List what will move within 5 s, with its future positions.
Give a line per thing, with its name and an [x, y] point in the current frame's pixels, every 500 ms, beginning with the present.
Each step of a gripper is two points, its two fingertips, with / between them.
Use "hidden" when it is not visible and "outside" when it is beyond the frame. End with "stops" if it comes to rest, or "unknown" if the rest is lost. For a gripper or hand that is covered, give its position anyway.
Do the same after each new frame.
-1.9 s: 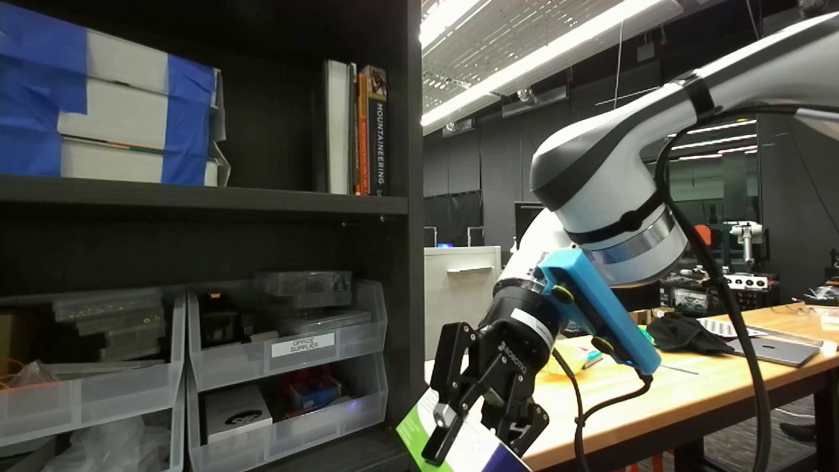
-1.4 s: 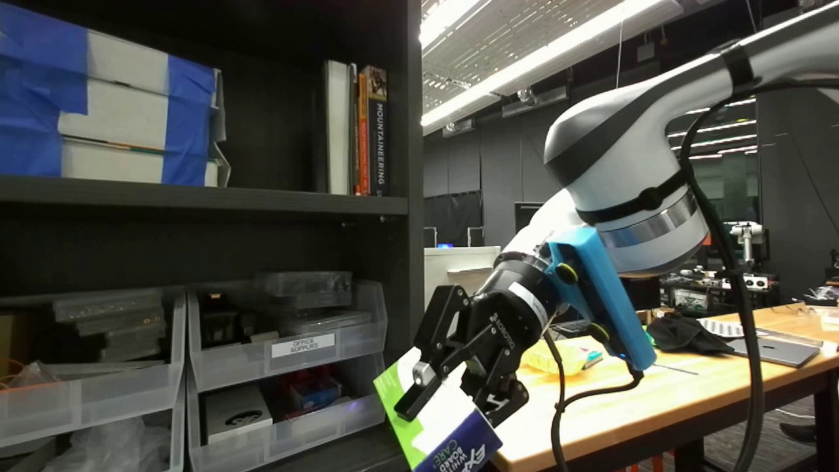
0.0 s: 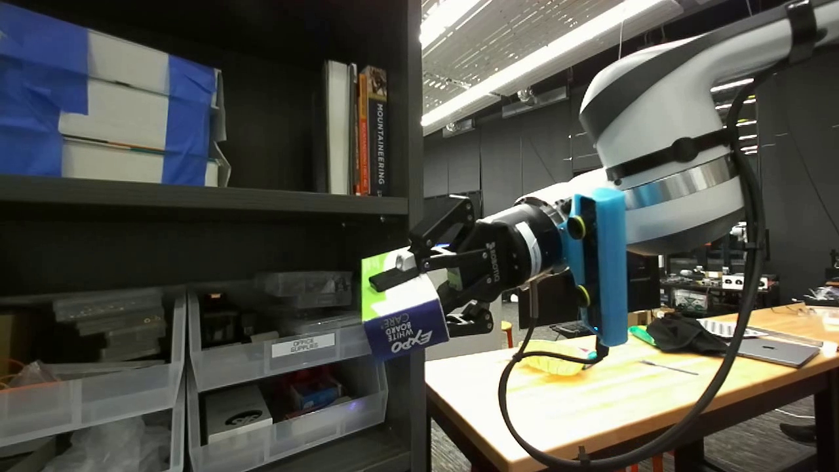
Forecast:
green and white Expo box: [404, 304] [391, 256] [377, 209] [367, 167] [361, 136] [355, 105] [363, 81] [377, 77] [376, 87] [380, 87] [378, 79]
black two-finger gripper: [374, 283]/[410, 319] [366, 231]/[393, 273] [359, 179]/[376, 227] [353, 135]/[362, 186] [350, 107]/[354, 152] [346, 79]/[346, 119] [358, 57]/[355, 94] [373, 56]/[371, 92] [370, 68]/[376, 101] [371, 70]/[384, 100] [366, 66]/[385, 92]

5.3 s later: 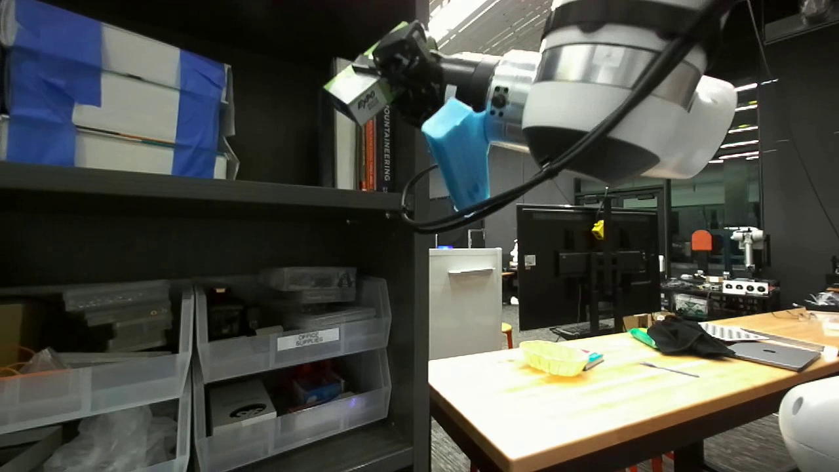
green and white Expo box: [371, 76] [368, 109] [379, 122] [389, 120] [398, 104] [402, 98] [398, 118] [398, 127] [397, 136] [392, 144] [394, 148]
thick dark book with white pages: [341, 125] [341, 125] [341, 125] [345, 128] [360, 131] [378, 129] [385, 131] stops
black two-finger gripper: [357, 64]/[381, 89] [347, 102]/[380, 116] [359, 117]/[391, 128] [369, 115]/[400, 126] [378, 100]/[410, 111] [381, 95]/[414, 105] [377, 115]/[410, 124] [377, 125]/[410, 134] [376, 134]/[409, 143] [371, 141]/[404, 151] [373, 145]/[406, 154]

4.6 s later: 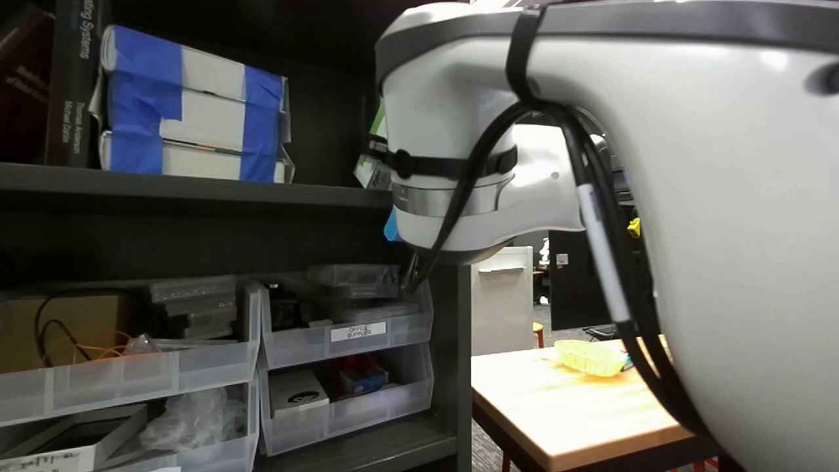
black two-finger gripper: [370, 143]/[402, 152] [373, 146]/[406, 155] [371, 149]/[402, 158] [368, 152]/[399, 162] [364, 155]/[393, 167] [360, 158]/[387, 172] [357, 160]/[383, 175] [357, 158]/[383, 174] [358, 156]/[384, 172] [356, 157]/[386, 174] [352, 157]/[393, 179]

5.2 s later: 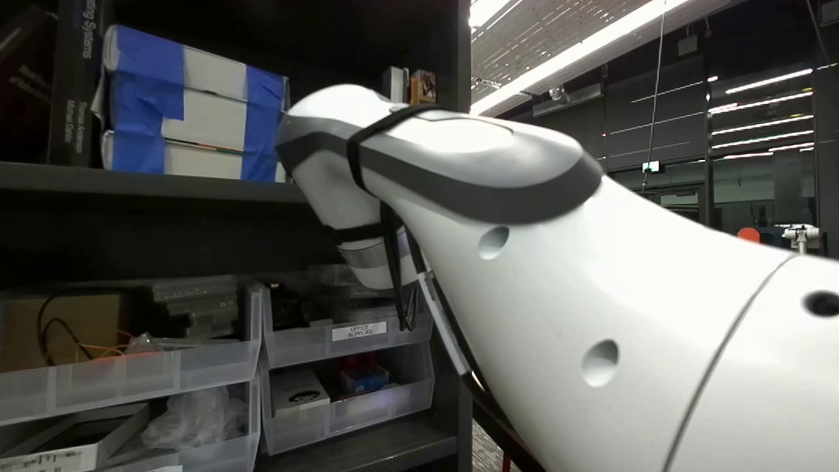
thick dark book with white pages: [391, 128] [392, 128] [356, 128] [338, 129] [333, 133] stops
black two-finger gripper: [350, 157]/[397, 182] [352, 163]/[405, 188] [365, 165]/[418, 190] [377, 166]/[429, 191] [386, 169]/[439, 191] [394, 173]/[447, 189] [402, 177]/[454, 187] [404, 177]/[458, 187] [434, 167]/[477, 193] [468, 173]/[505, 203] [501, 185]/[537, 214]

